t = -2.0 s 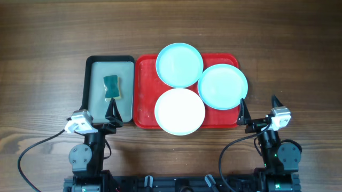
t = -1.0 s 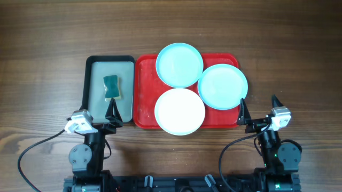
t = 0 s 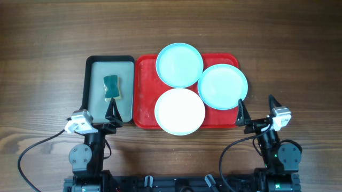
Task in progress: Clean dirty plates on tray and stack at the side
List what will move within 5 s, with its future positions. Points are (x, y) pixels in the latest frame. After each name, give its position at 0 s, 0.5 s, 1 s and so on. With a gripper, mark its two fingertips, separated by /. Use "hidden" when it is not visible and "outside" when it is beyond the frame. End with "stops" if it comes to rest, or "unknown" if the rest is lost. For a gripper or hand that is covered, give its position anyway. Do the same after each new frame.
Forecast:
robot's left gripper: (86, 104)/(112, 100) (86, 104)/(112, 100) (86, 104)/(112, 100) (86, 100)/(111, 97) (84, 74)/(112, 67) (103, 74)/(115, 68) (96, 79)/(106, 75) (96, 80)/(106, 76) (96, 80)/(106, 76) (96, 81)/(106, 76) (98, 81)/(103, 79)
robot's right gripper: (241, 100)/(269, 96) (241, 100)/(269, 96) (241, 100)/(268, 96) (243, 98)/(271, 94) (244, 65)/(274, 61) (227, 67)/(240, 70) (209, 50)/(219, 49) (201, 59)/(205, 58) (202, 60)/(205, 59) (202, 64)/(204, 63) (201, 64)/(202, 64)

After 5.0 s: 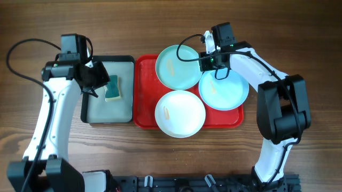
light green plate: (179, 67) (178, 67) (178, 67) (178, 67) (178, 67) (175, 69) (173, 70) (163, 74) (162, 74) (160, 75) (159, 76)
green and yellow sponge: (112, 88) (112, 88) (112, 88) (113, 89) (111, 88) (110, 87) (111, 87) (115, 86) (116, 82) (117, 77) (118, 72)
robot's left gripper: (98, 81)/(103, 79) (104, 86)/(110, 84) (110, 88)/(117, 87) (112, 90)/(115, 89) (111, 89)/(111, 89) (108, 86)/(108, 86) (109, 86)/(109, 86) (113, 86)/(113, 86) (115, 86)/(115, 86) (114, 86)/(114, 86) (119, 71)/(119, 71)
robot's right gripper: (201, 64)/(202, 64) (201, 63)/(201, 63) (201, 63)/(201, 63) (201, 63)/(201, 63) (201, 63)/(201, 63) (198, 63)/(198, 63) (195, 65)/(195, 65) (186, 69)/(186, 69) (183, 69)/(184, 69) stops

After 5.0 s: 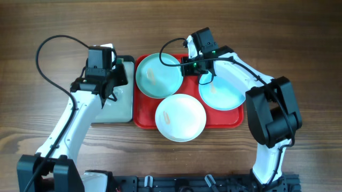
green and yellow sponge: (118, 72) (136, 74) (147, 74) (149, 73) (155, 75) (159, 75) (155, 75) (157, 80) (160, 78) (164, 76) (157, 83)
robot's left gripper: (119, 71)/(119, 71) (150, 67)/(150, 67) (148, 73)/(148, 73) (149, 74)/(149, 74) (157, 75)/(157, 75) (165, 73)/(165, 73) (156, 76)/(156, 76) (158, 82)/(158, 82) (165, 79)/(165, 79) (166, 75)/(166, 75) (157, 84)/(157, 84)

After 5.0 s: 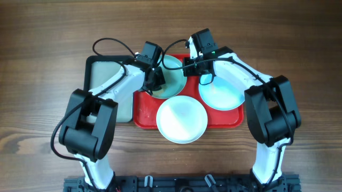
green and yellow sponge: (157, 83) (162, 81) (162, 81) (152, 80) (138, 78) (125, 83) (122, 84) (118, 85) (118, 85) (117, 85) (115, 84)
robot's left gripper: (157, 84)/(157, 84) (162, 81)/(162, 81) (162, 81)/(162, 81) (173, 80)/(173, 80) (155, 67)/(155, 67) (123, 87)/(123, 87) (123, 88)/(123, 88) (113, 88)/(113, 88) (111, 87)/(111, 87) (109, 87)/(109, 87) (107, 86)/(107, 86)
robot's right gripper: (185, 70)/(185, 70) (185, 69)/(186, 69) (185, 69)/(186, 69) (185, 69)/(185, 69) (185, 69)/(185, 69) (183, 69)/(187, 69) (182, 68)/(188, 68) (182, 70)/(186, 69) (178, 72)/(181, 72) (180, 72)/(180, 72) (182, 71)/(182, 71)

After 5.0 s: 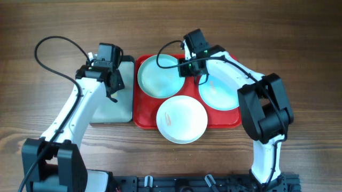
light green plate: (161, 76) (162, 73) (162, 70) (159, 65) (154, 59) (133, 59) (115, 61) (117, 51) (120, 46) (118, 56) (116, 66)
green and yellow sponge: (115, 84) (112, 84) (110, 84) (109, 84) (109, 84) (107, 85) (108, 90) stops
robot's left gripper: (107, 86)/(107, 86) (107, 83)/(107, 83) (107, 83)/(107, 83) (107, 83)/(107, 83) (107, 83)/(107, 83) (104, 85)/(104, 85) (105, 91)/(105, 91) stops
robot's right gripper: (182, 71)/(182, 71) (182, 65)/(182, 65) (183, 64)/(183, 64) (183, 64)/(183, 64) (181, 55)/(181, 55) (151, 50)/(152, 50) (130, 44)/(130, 44) (125, 31)/(125, 31) (126, 29)/(126, 28) (128, 29)/(128, 29) (127, 46)/(127, 46)

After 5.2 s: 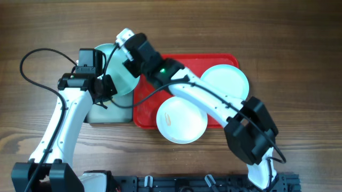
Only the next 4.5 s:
light green plate: (115, 70) (161, 42) (239, 33) (265, 52) (264, 59) stops
white plate: (182, 119) (182, 119) (182, 119) (182, 119) (182, 119) (182, 119) (181, 118) (179, 115) (173, 105) (167, 94)
robot's left gripper: (104, 92)/(104, 92) (106, 89)/(107, 89) stops
robot's right gripper: (130, 52)/(130, 52) (186, 30)/(186, 30) (276, 35)/(276, 35) (288, 61)/(289, 61) (278, 67)/(288, 74) (227, 79)/(239, 82) (203, 121)/(212, 120) (205, 118)/(207, 118) (191, 87)/(192, 87) (186, 73)/(198, 71)

